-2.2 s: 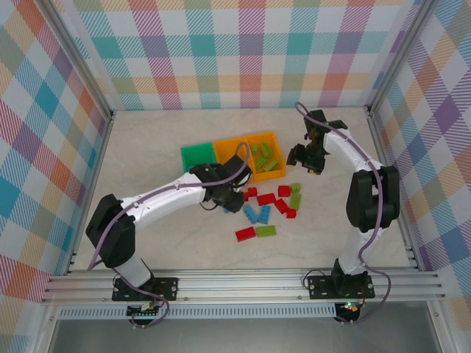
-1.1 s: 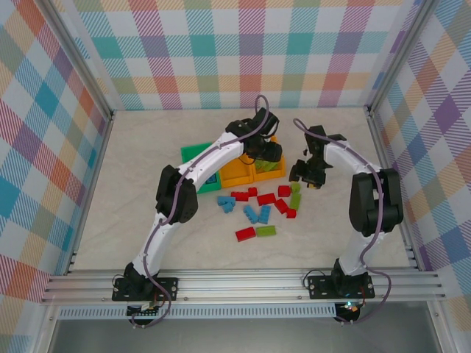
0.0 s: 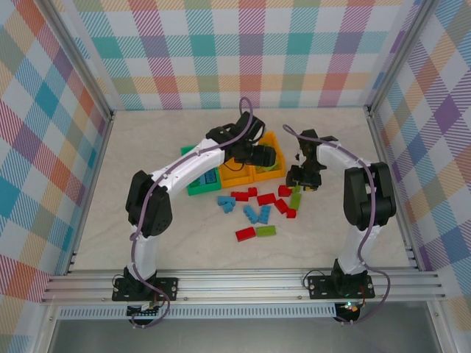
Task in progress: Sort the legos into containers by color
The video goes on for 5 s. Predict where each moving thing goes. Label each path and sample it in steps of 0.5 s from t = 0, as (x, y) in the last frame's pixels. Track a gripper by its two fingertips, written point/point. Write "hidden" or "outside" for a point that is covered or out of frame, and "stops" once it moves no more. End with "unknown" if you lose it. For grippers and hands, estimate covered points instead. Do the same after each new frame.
small green lego brick: (295, 188) (297, 187) (299, 187) hidden (268, 155) stops
robot's left gripper: (251, 157)/(270, 159) (249, 158)/(268, 160) (245, 161)/(264, 163) (226, 170)/(246, 170) (210, 184)/(235, 183) (205, 186)/(231, 185) (192, 193)/(218, 191) (190, 195)/(216, 192) stops
robot's right gripper: (290, 188)/(303, 189) (292, 189)/(304, 190) (295, 188)/(302, 189) (281, 150)/(287, 151) (262, 155)/(273, 157) (260, 169)/(277, 171) (265, 222)/(286, 221) (259, 232)/(280, 231) (259, 234)/(279, 232) (262, 232)/(279, 230) (261, 230)/(281, 229)

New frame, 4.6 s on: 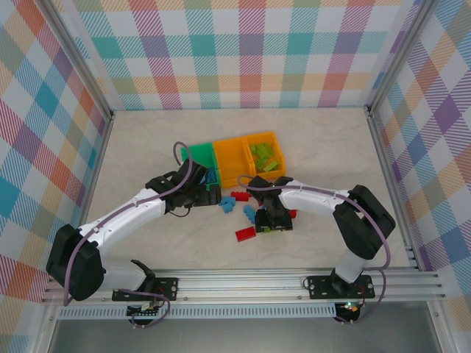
long green lego brick: (269, 229) (269, 228) (270, 228) (271, 211) (272, 171) (266, 154) (264, 152) (263, 152) (263, 152) (263, 152) hidden
long green lego brick: hidden hidden hidden (295, 201) (295, 201) (295, 201) (295, 201) (295, 201) (295, 201) (294, 198) (287, 183)
robot's right gripper: (262, 231)/(280, 229) (261, 230)/(281, 229) (260, 231)/(278, 229) (264, 226)/(280, 224) (263, 173)/(278, 175) (259, 153)/(274, 156) (263, 156)/(284, 160) (287, 187)/(305, 190) (288, 196)/(304, 199) (291, 203)/(302, 205) (286, 167)/(293, 169)

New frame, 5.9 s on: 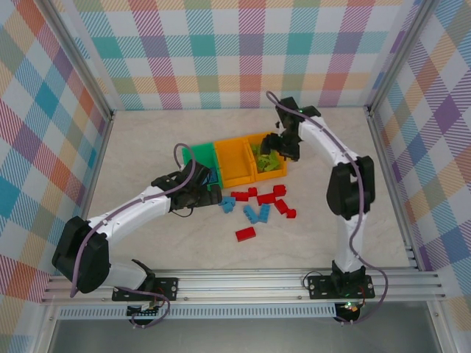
small red lego brick: (291, 213) (291, 213) (291, 213) (273, 193) (255, 173) (241, 158) (237, 159) stops
robot's left gripper: (189, 200)/(215, 195) (190, 200)/(216, 196) (191, 199)/(217, 196) (191, 199)/(217, 196) (191, 199)/(216, 195) (190, 201)/(216, 197) (212, 212)/(234, 208) (218, 211)/(236, 207) (219, 212)/(234, 208) (219, 211)/(233, 208) (221, 209)/(230, 207)
robot's right gripper: (265, 155)/(284, 159) (288, 207)/(308, 210) (284, 213)/(300, 215) (289, 213)/(297, 214) (252, 155)/(259, 156) (235, 156)/(246, 159) (236, 155)/(253, 159) (258, 159)/(276, 163) (260, 164)/(277, 167) (262, 167)/(279, 170) (264, 167)/(282, 171)

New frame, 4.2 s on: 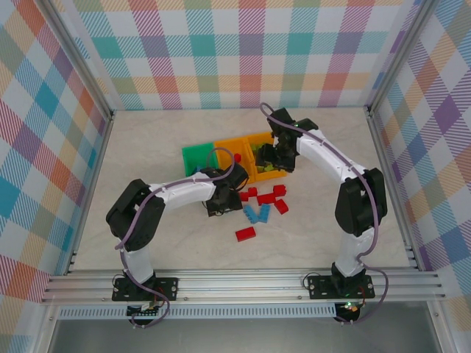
long blue lego brick: (250, 214) (250, 214) (250, 214) (250, 214) (250, 214) (250, 213) (241, 204) (222, 182) (207, 165) stops
robot's left gripper: (218, 211)/(234, 208) (221, 210)/(230, 209) (219, 202)/(228, 201) (193, 172)/(202, 169) (193, 165)/(205, 161) (187, 162)/(208, 153) (169, 171)/(193, 159) (161, 192)/(185, 180) (165, 201)/(190, 191) (197, 203)/(223, 204) (211, 199)/(236, 202)
robot's right gripper: (261, 165)/(278, 169) (262, 167)/(279, 170) (266, 170)/(284, 173) (255, 196)/(271, 194) (247, 213)/(260, 209) (246, 214)/(254, 211) (235, 196)/(240, 194) (205, 155)/(210, 155) (195, 159)/(208, 162) (206, 156)/(226, 158) (256, 173)/(279, 176)

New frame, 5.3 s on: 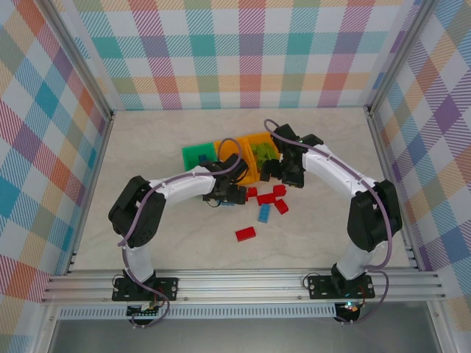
long blue lego brick: (226, 200) (226, 200) (226, 200) hidden hidden (199, 161) (196, 165) (196, 165) hidden hidden (196, 165)
medium red lego brick: (281, 206) (281, 206) (281, 206) (281, 206) (284, 205) hidden (247, 157) (237, 161) (238, 172) stops
robot's left gripper: (215, 197)/(238, 199) (217, 199)/(236, 201) (219, 198)/(234, 200) (217, 196)/(233, 196) (192, 169)/(209, 166) (186, 158)/(202, 154) (186, 161)/(207, 155) (178, 164)/(203, 155) (181, 189)/(207, 185) (176, 194)/(203, 189) (169, 202)/(195, 195)
robot's right gripper: (266, 180)/(289, 184) (280, 205)/(300, 206) (279, 208)/(298, 205) (278, 210)/(295, 205) (280, 210)/(292, 206) (279, 199)/(286, 197) (247, 155)/(254, 155) (232, 155)/(241, 155) (234, 164)/(252, 164) (246, 222)/(269, 217) (237, 239)/(261, 232)

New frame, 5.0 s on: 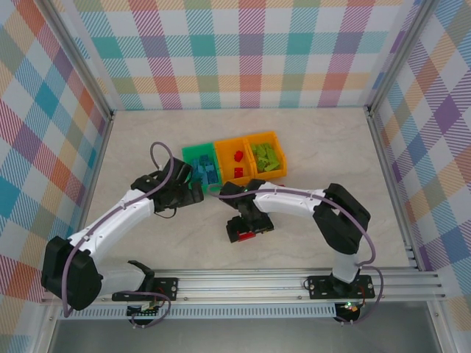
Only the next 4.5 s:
long red lego brick: (245, 234) (241, 210) (236, 185) (232, 161) stops
long blue lego brick: hidden hidden hidden (264, 213) (264, 213) (264, 213) (264, 213) (237, 188) (211, 162) (205, 158)
robot's left gripper: (169, 202)/(195, 195) (166, 203)/(193, 195) (164, 204)/(191, 196) (167, 204)/(193, 196) (196, 198)/(223, 197) (249, 202)/(269, 209) (259, 208)/(274, 214) (256, 211)/(264, 214) (213, 157)/(221, 157) (197, 155)/(205, 154)
robot's right gripper: (237, 239)/(261, 232) (239, 238)/(254, 233) (228, 196)/(243, 194) (224, 162)/(239, 163) (222, 156)/(246, 158) (261, 156)/(284, 161) (284, 166)/(308, 174) (286, 167)/(310, 176) (281, 179)/(304, 185) (265, 194)/(289, 197)

